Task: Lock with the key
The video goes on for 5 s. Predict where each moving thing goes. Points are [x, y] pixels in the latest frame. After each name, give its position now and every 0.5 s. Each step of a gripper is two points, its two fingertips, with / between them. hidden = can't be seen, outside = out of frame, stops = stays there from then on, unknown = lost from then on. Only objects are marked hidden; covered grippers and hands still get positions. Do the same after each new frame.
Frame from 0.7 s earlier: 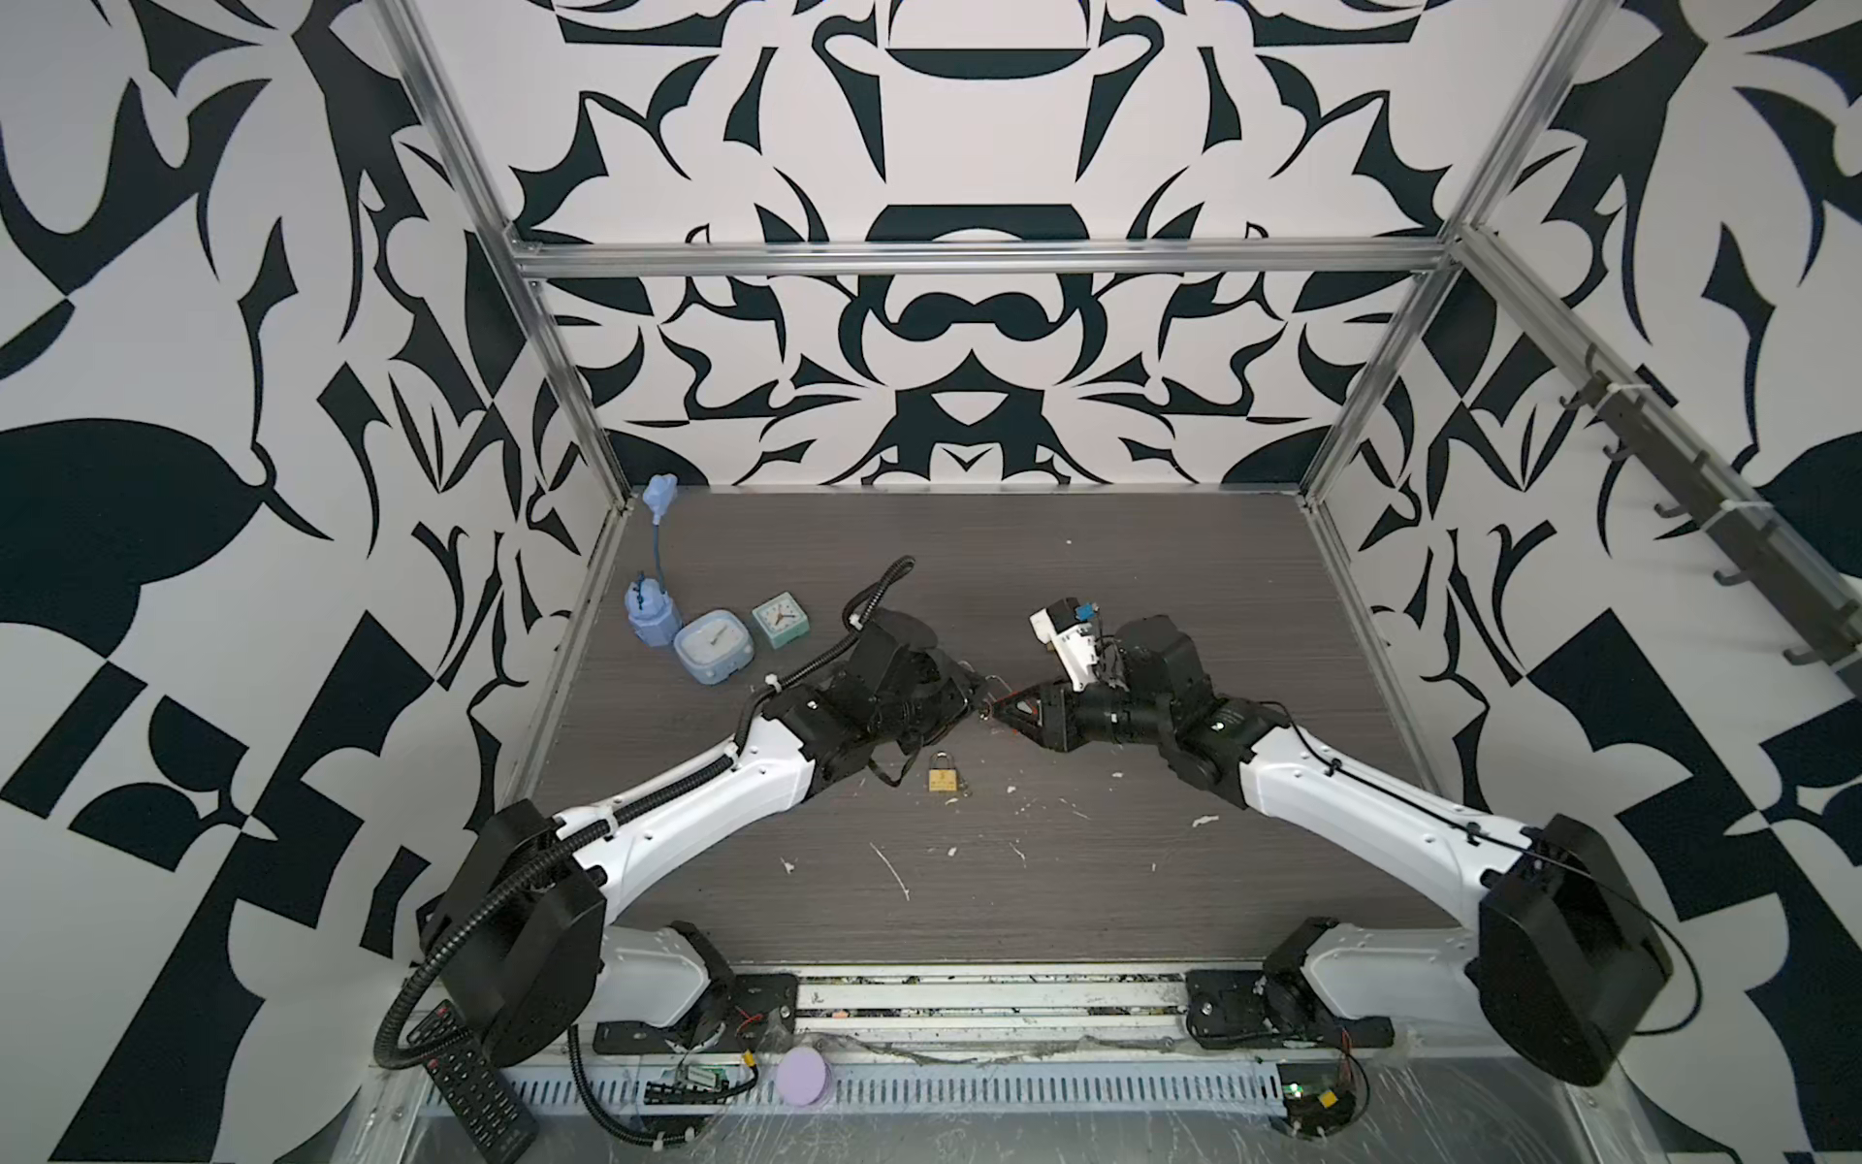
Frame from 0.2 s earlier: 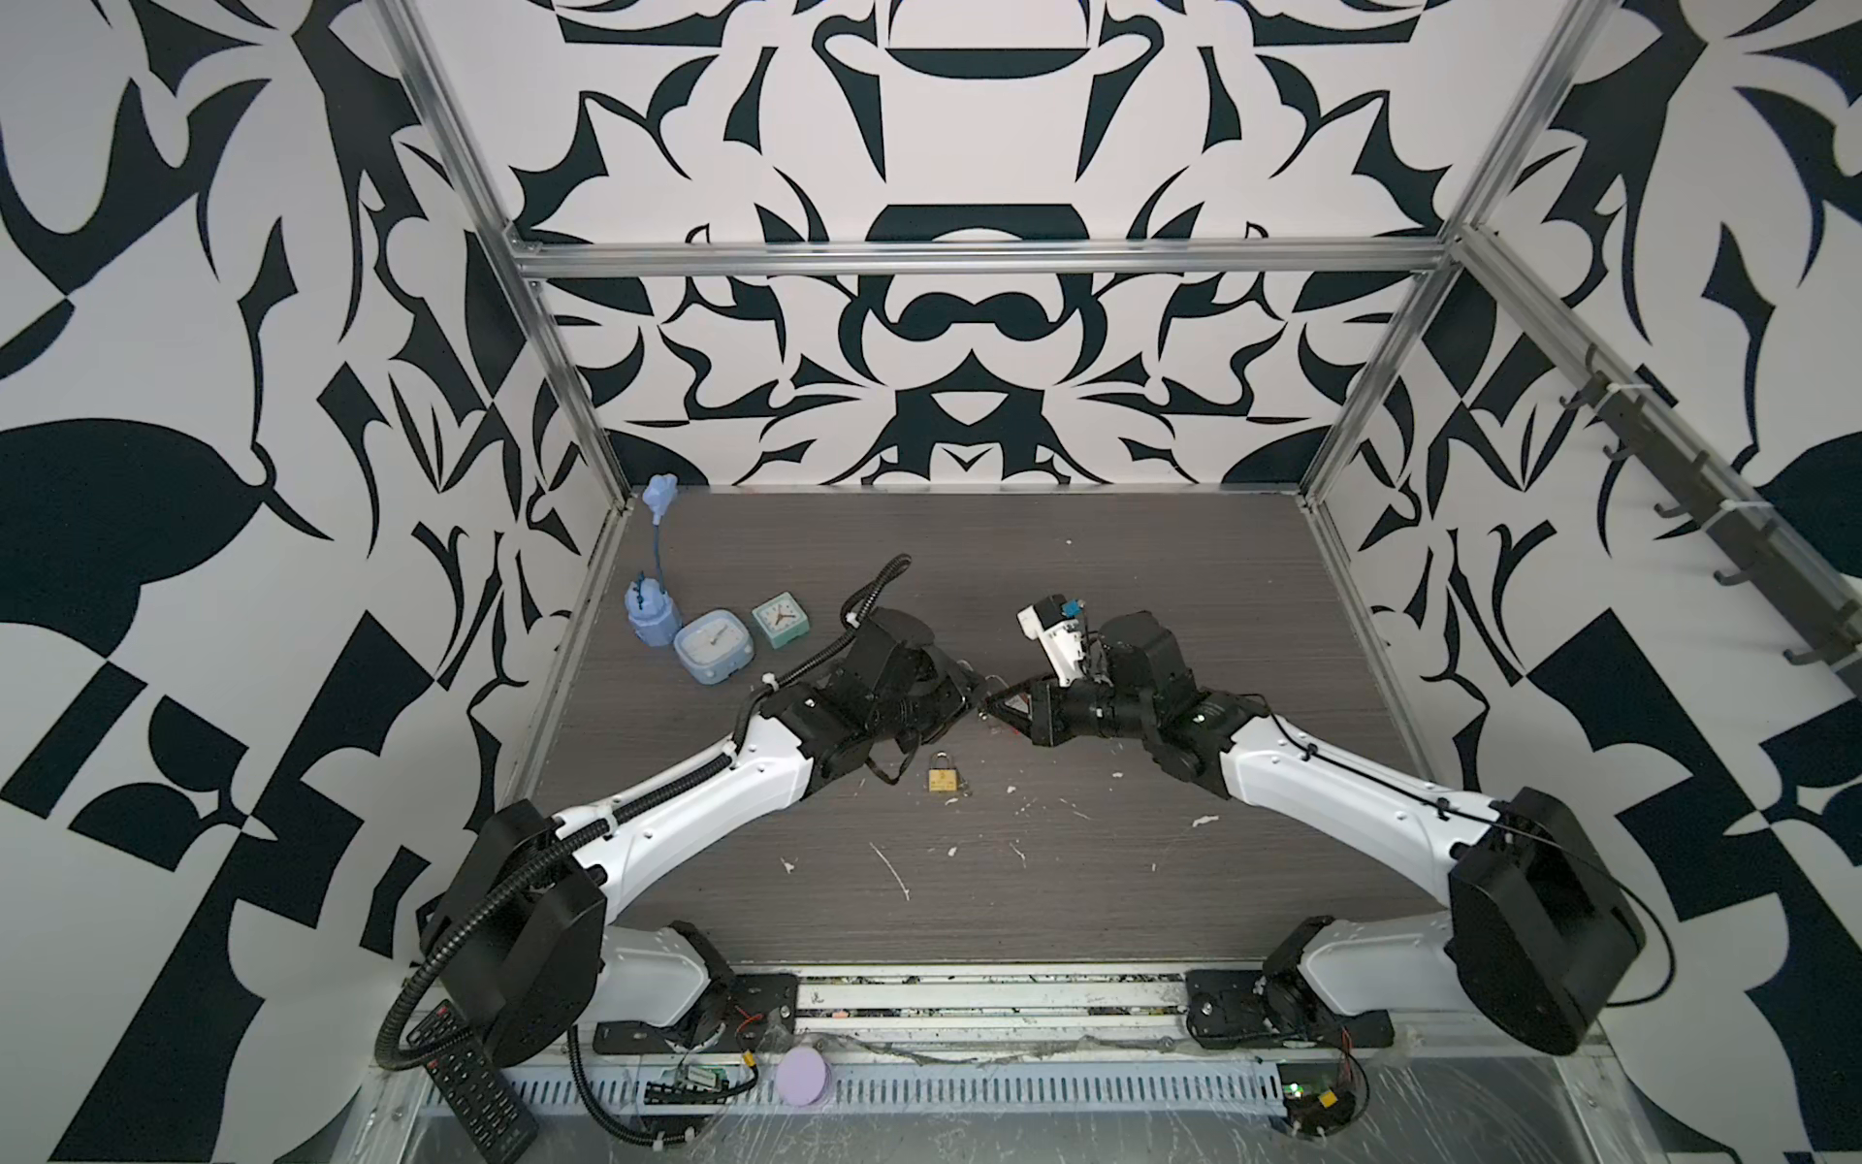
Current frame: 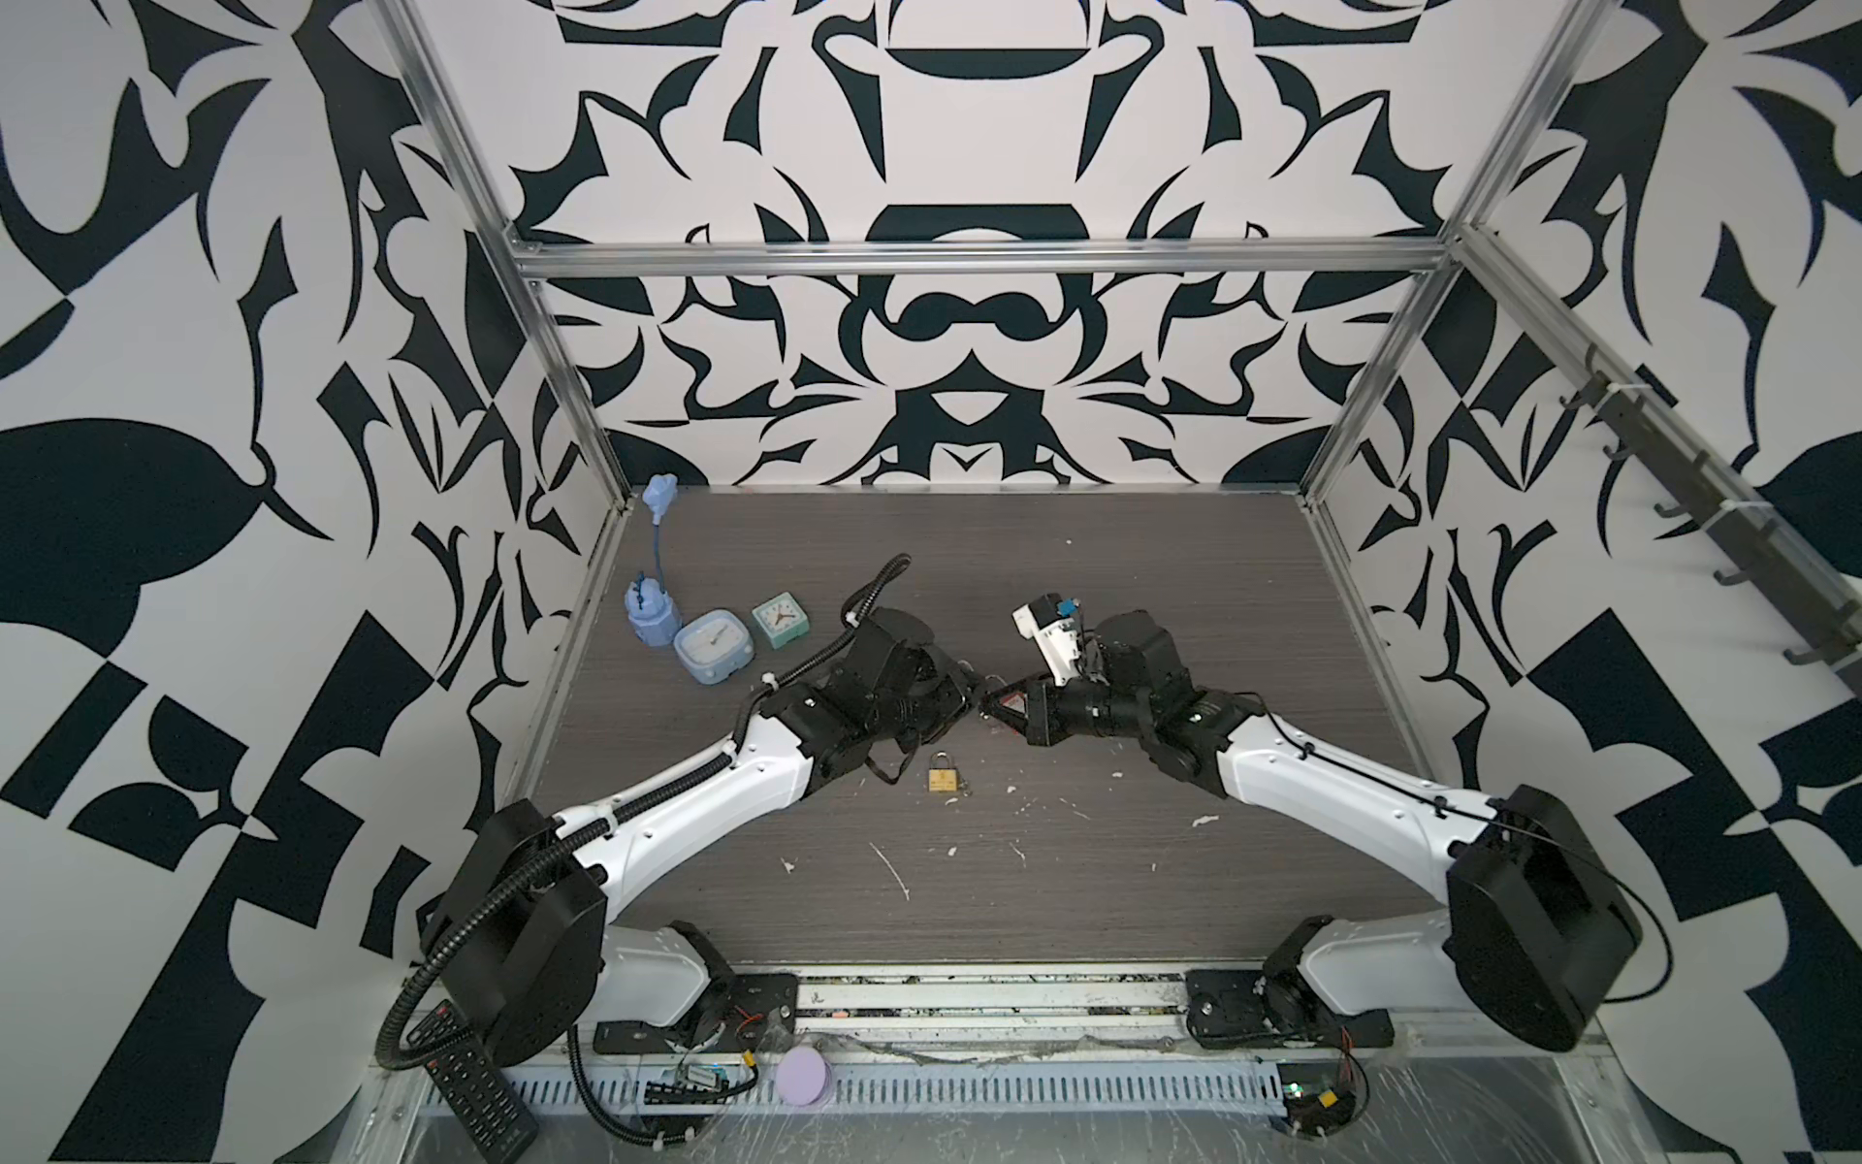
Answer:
black padlock: [972, 693] hidden hidden hidden hidden hidden hidden [879, 876] stops
robot's left gripper: [965, 698]/[981, 683] [962, 696]/[978, 681] [891, 660]/[905, 643] [870, 773]/[893, 762] [870, 869]/[895, 864] [872, 890]/[896, 882] [862, 899]/[900, 876] [791, 787]/[852, 745] [725, 757]/[789, 718] [722, 754]/[792, 716] [650, 709]/[726, 660]
robot's right gripper: [982, 702]/[987, 701] [981, 700]/[982, 700] [996, 748]/[997, 748] [1014, 765]/[1015, 765] [1013, 816]/[1014, 815] [994, 846]/[995, 846] [981, 851]/[983, 851] [952, 842]/[953, 841] [904, 864]/[905, 864] [901, 865]/[916, 858] [1021, 641]/[1070, 625]

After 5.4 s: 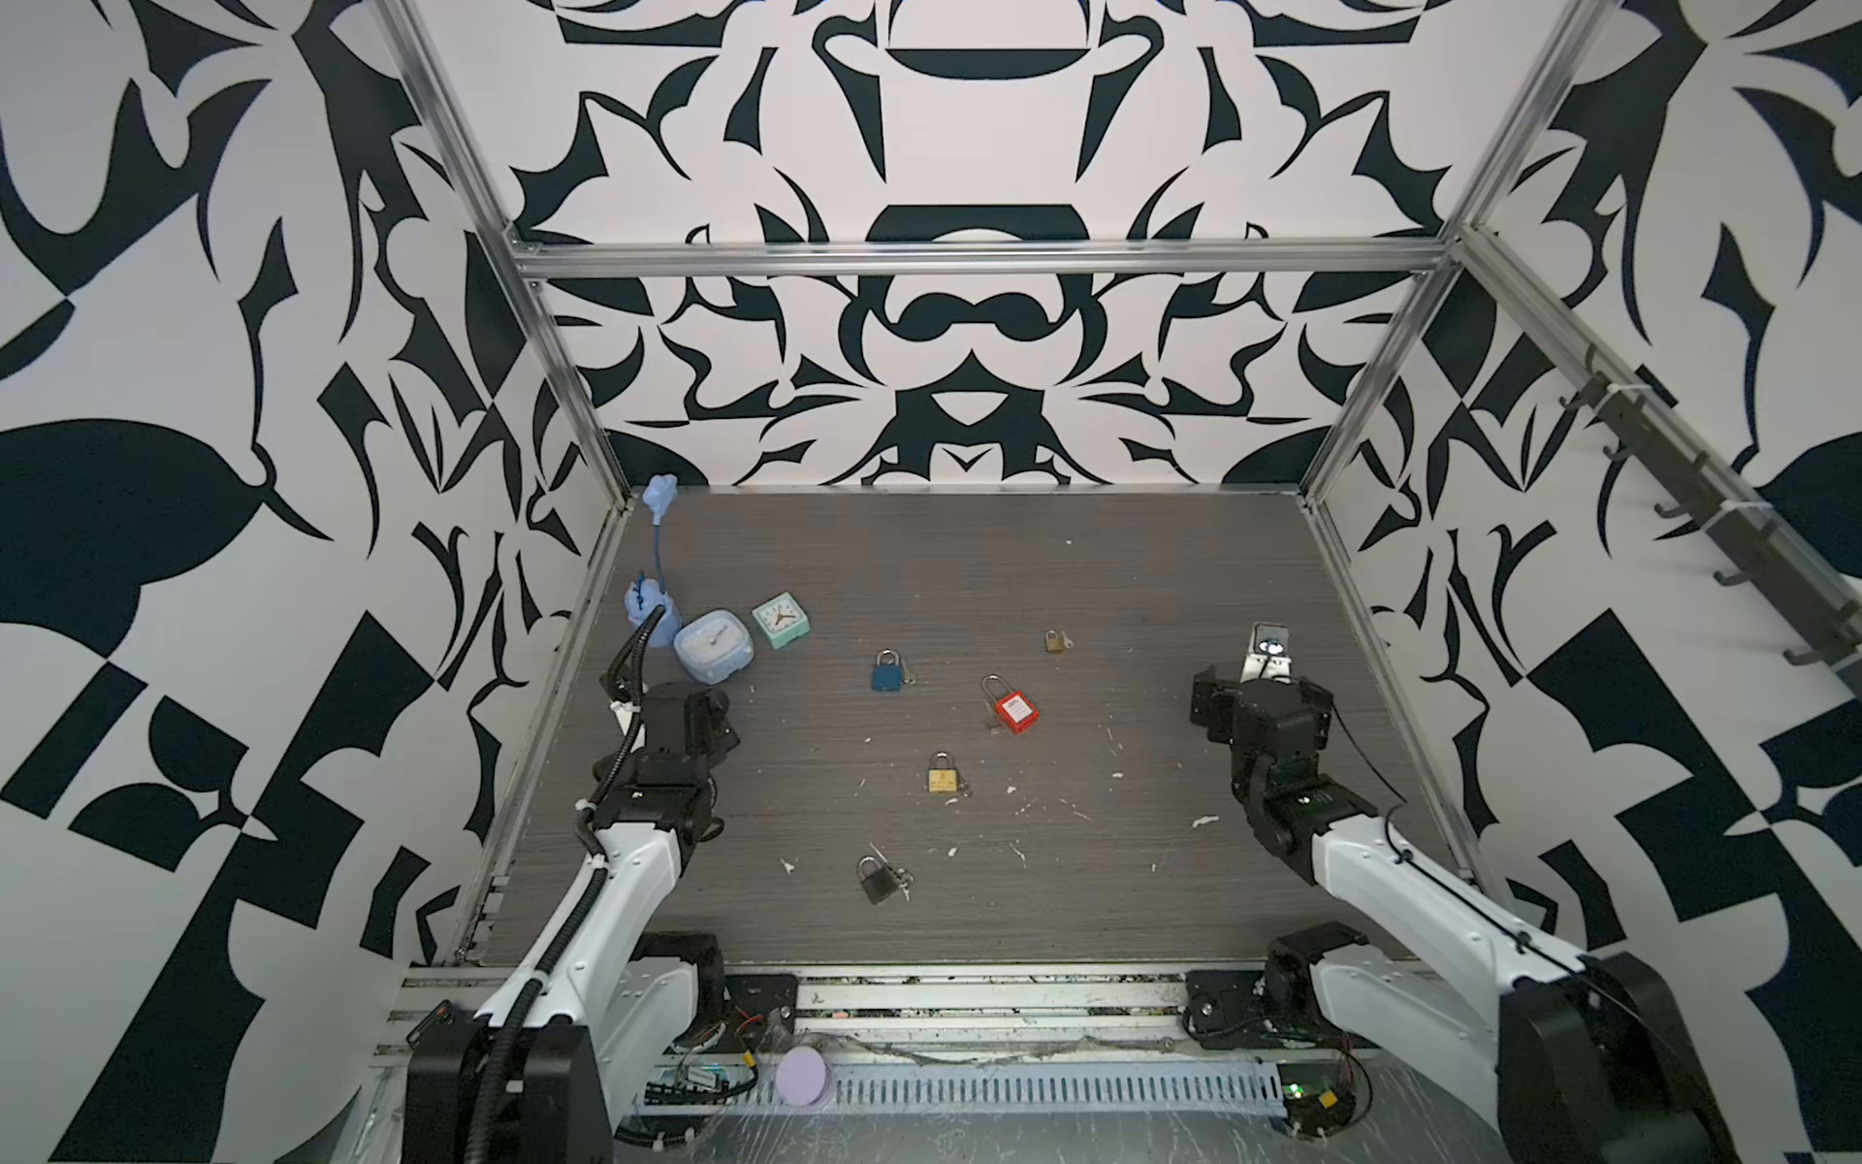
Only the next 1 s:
robot's left gripper: [622, 757]/[694, 712] [691, 687]/[763, 674] [716, 659]/[785, 660]
robot's right gripper: [1213, 668]/[1297, 678] [1195, 674]/[1270, 679] [1171, 669]/[1242, 667]

